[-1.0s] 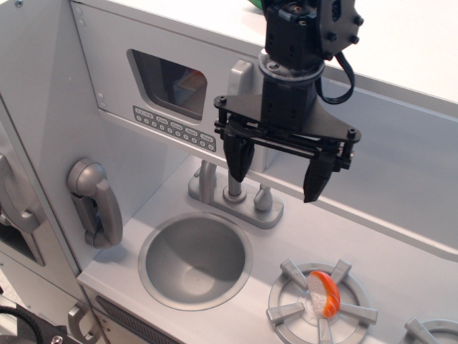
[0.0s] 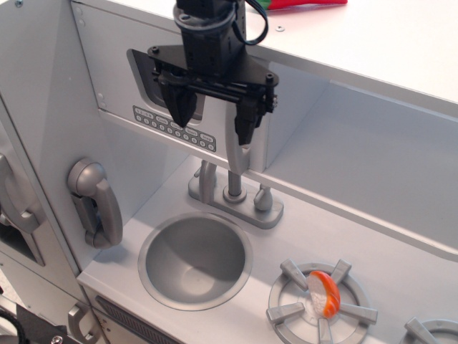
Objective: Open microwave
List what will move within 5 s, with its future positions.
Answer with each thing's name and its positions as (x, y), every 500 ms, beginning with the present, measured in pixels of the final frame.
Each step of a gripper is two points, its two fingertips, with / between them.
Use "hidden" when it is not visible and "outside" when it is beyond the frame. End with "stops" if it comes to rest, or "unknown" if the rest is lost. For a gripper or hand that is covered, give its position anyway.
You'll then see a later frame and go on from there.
white microwave door with gray handle: (172, 88) (172, 88) (172, 88) (171, 90) (162, 102) (157, 105) (157, 105) (157, 105) (152, 107) (97, 130) (61, 140)
black two-finger gripper: (182, 127)/(244, 144) (197, 112)/(254, 129) (214, 104)/(264, 119) (218, 110)/(241, 116) (190, 128)/(213, 136) (158, 158)/(209, 189) (260, 179)/(329, 208) (276, 128)/(345, 145) (217, 102)/(273, 125) (129, 142)/(182, 172) (63, 142)/(112, 175)

